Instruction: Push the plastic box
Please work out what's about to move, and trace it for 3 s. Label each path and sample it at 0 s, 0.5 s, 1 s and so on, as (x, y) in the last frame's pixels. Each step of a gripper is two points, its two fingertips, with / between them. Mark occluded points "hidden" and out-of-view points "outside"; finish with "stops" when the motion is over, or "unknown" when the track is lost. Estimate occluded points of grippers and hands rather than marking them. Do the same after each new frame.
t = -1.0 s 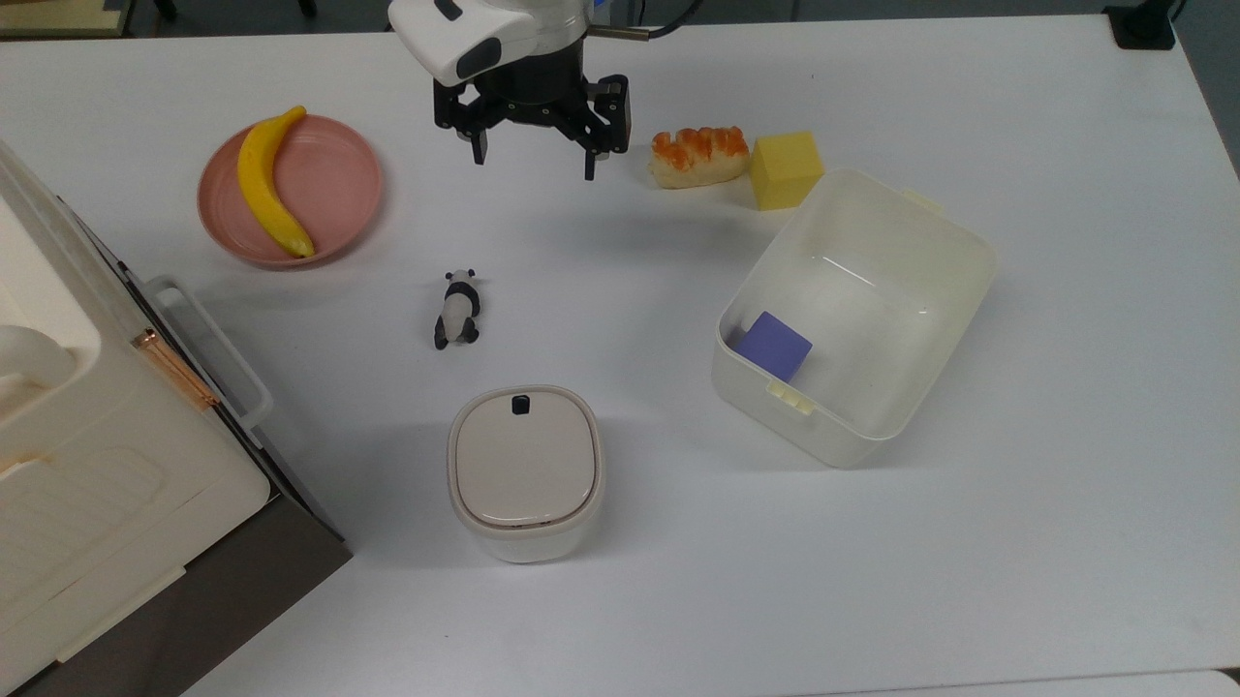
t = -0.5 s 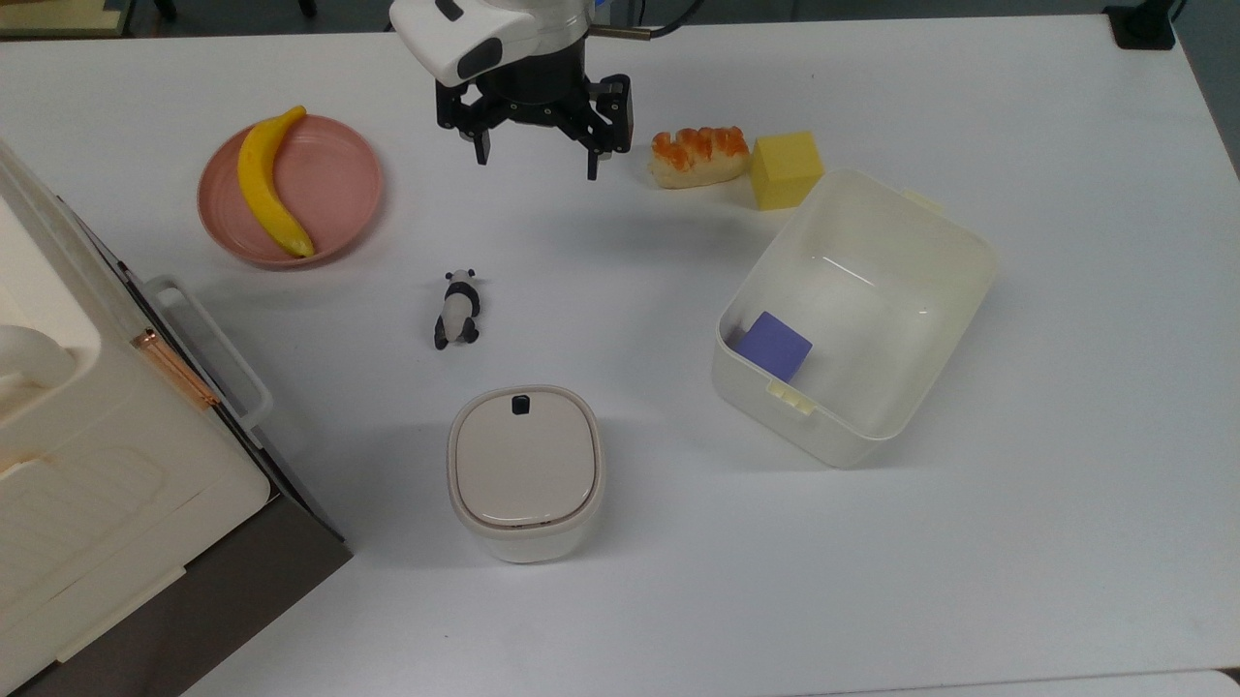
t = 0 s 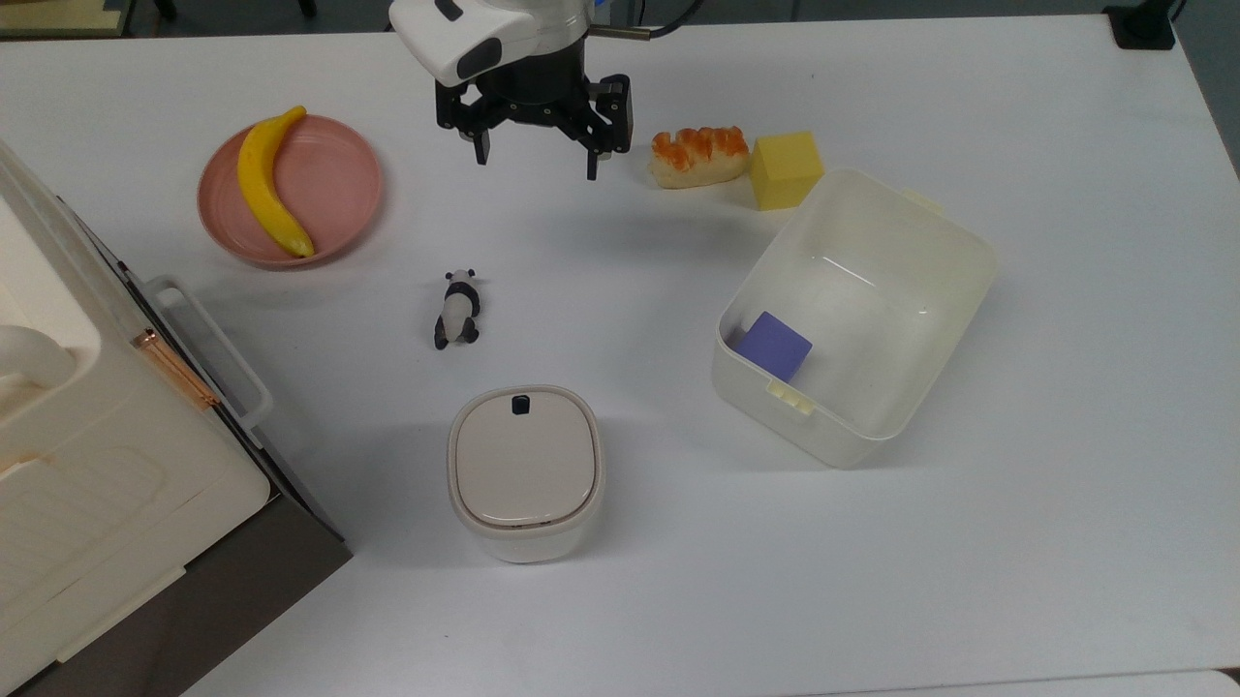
translucent plastic box: (854, 318) (854, 318) (854, 318) (854, 318) (863, 324) (883, 339) (885, 339)
blue cube: (771, 352) (771, 352) (771, 352) (771, 352) (780, 359) (798, 374) (798, 374)
gripper: (488, 159)/(588, 173) (497, 153)/(597, 160) (567, 164)/(649, 121) (693, 213)/(742, 151) (745, 278)/(784, 217) (762, 304)/(802, 243) (612, 226)/(695, 191)

